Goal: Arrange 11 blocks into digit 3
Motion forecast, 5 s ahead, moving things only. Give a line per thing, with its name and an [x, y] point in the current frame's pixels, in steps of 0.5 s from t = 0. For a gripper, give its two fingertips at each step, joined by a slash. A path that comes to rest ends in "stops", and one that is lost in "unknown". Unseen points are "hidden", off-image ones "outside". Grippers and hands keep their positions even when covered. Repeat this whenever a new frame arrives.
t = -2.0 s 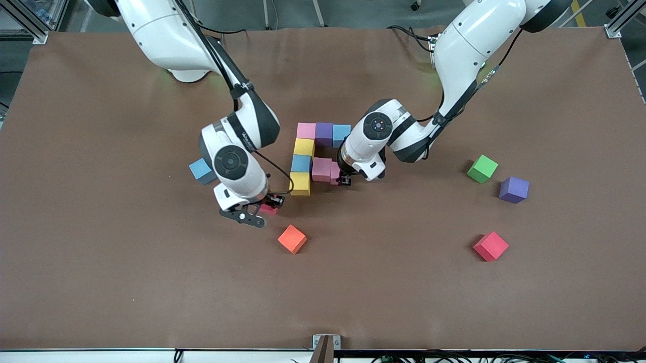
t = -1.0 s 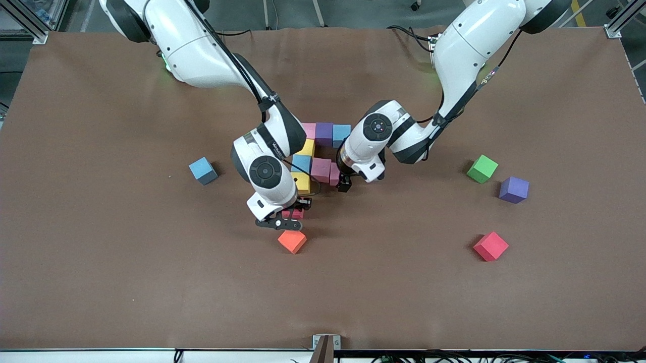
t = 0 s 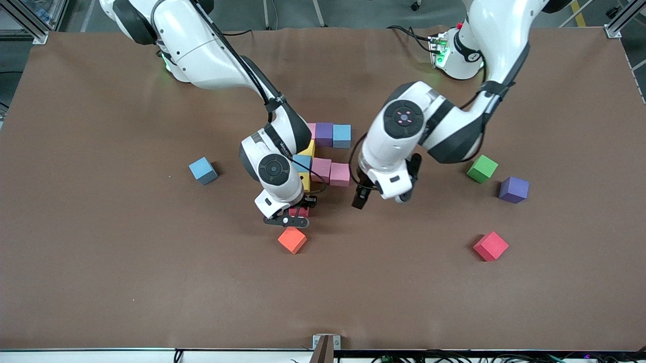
robot's left gripper: [357, 202]/[367, 174] [410, 220]/[431, 197] [442, 210]/[466, 187] [457, 199]/[489, 182] [463, 195]/[497, 182] [479, 198]/[516, 189] [491, 196]/[529, 188] [499, 195]/[538, 188] [509, 181]/[550, 178] [533, 149]/[578, 148] [534, 127]/[577, 125]
robot's right gripper: [290, 206]/[305, 207] [290, 206]/[305, 207] [289, 205]/[303, 206] [289, 205]/[303, 206] [289, 205]/[304, 205] [289, 204]/[304, 205] [290, 203]/[305, 204] [290, 203]/[305, 204] [283, 202]/[309, 203] [283, 202]/[309, 203] [276, 205]/[305, 204]

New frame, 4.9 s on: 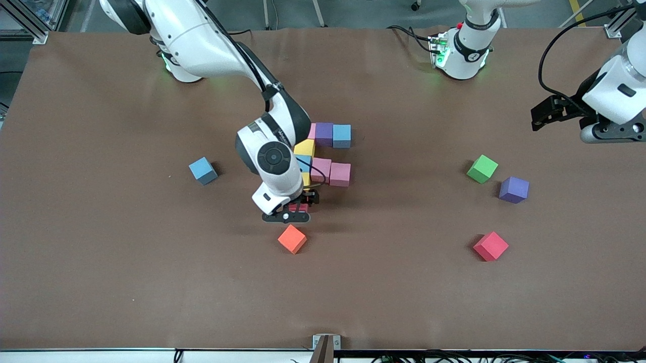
red block: [491, 246] [491, 246] [491, 246] [491, 246] [491, 246] [491, 246] [489, 246] [468, 248] [419, 239] [369, 222] [338, 212]
robot's left gripper: [535, 128]/[578, 126] [522, 151]/[561, 150] [493, 203]/[526, 198] [503, 228]/[535, 222] [498, 247]/[524, 233] [493, 261]/[512, 243] [486, 258]/[505, 241] [473, 257]/[485, 246] [417, 248]/[427, 234] [365, 229]/[372, 214] [331, 211]/[338, 197]
robot's right gripper: [281, 204]/[308, 204] [229, 207]/[261, 203] [157, 198]/[191, 194] [95, 188]/[130, 183] [61, 166]/[99, 162] [56, 149]/[95, 148] [24, 140]/[65, 142] [37, 146]/[77, 147] [39, 147]/[80, 148] [29, 138]/[71, 137] [21, 126]/[65, 125]

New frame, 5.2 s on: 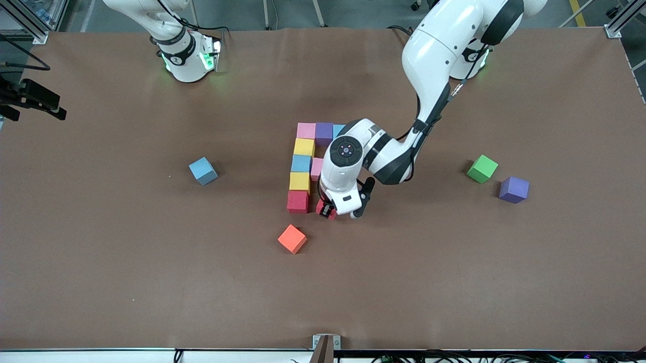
robot's left gripper: [326, 213]/[333, 198] [324, 218]/[328, 203] [323, 216]/[325, 200] [323, 216]/[323, 200] [320, 213]/[321, 197] [318, 211]/[319, 195] [318, 211]/[319, 194] [318, 215]/[321, 190] [320, 211]/[323, 184] [364, 223]/[367, 191] [425, 223]/[435, 191]
robot's right gripper: [21, 117]/[64, 117] [26, 111]/[68, 110] [24, 109]/[68, 108] [26, 110]/[70, 108] stops

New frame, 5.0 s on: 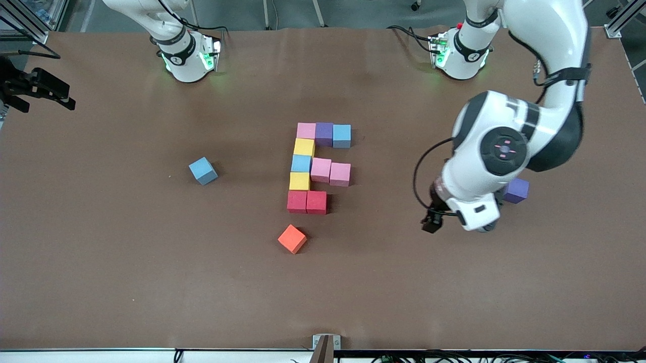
green block: hidden [482, 168] [482, 168] [482, 168] [482, 168] [482, 168] [482, 169] [466, 192] [417, 214] [381, 216] [356, 210]
robot's left gripper: [424, 223]/[434, 191] [462, 212]/[478, 185] [485, 213]/[504, 189] [500, 205]/[519, 185] [492, 186]/[509, 167] [484, 180]/[499, 161] [479, 179]/[492, 163] [468, 202]/[475, 188] [416, 226]/[422, 211] [377, 227]/[381, 211] [355, 220]/[356, 203]

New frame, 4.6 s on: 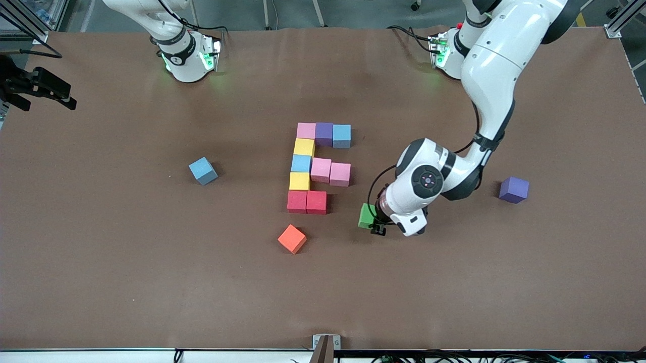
green block: [370, 217] [350, 208] [344, 205] [339, 203] stops
robot's left gripper: [372, 227]/[375, 211] [352, 217]/[352, 201] [346, 214]/[345, 198] [340, 211]/[340, 195] [341, 212]/[341, 196] [341, 212]/[342, 197] [341, 213]/[341, 198] [340, 213]/[341, 198] [340, 222]/[342, 197] [356, 219]/[363, 191] [418, 210]/[439, 184]

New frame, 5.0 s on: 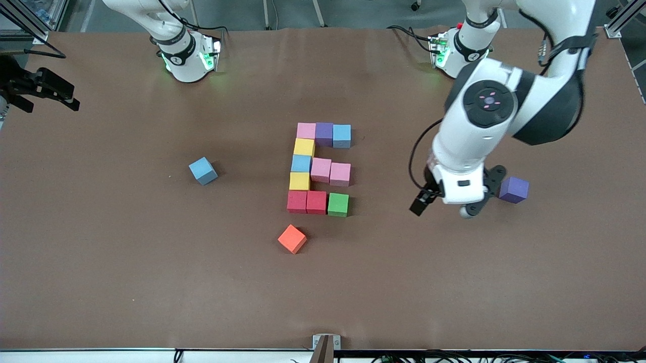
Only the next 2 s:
robot's left gripper: [417, 210]/[438, 184] [487, 195]/[517, 173] [546, 154]/[586, 142] [552, 136]/[596, 130] [547, 118]/[590, 112]

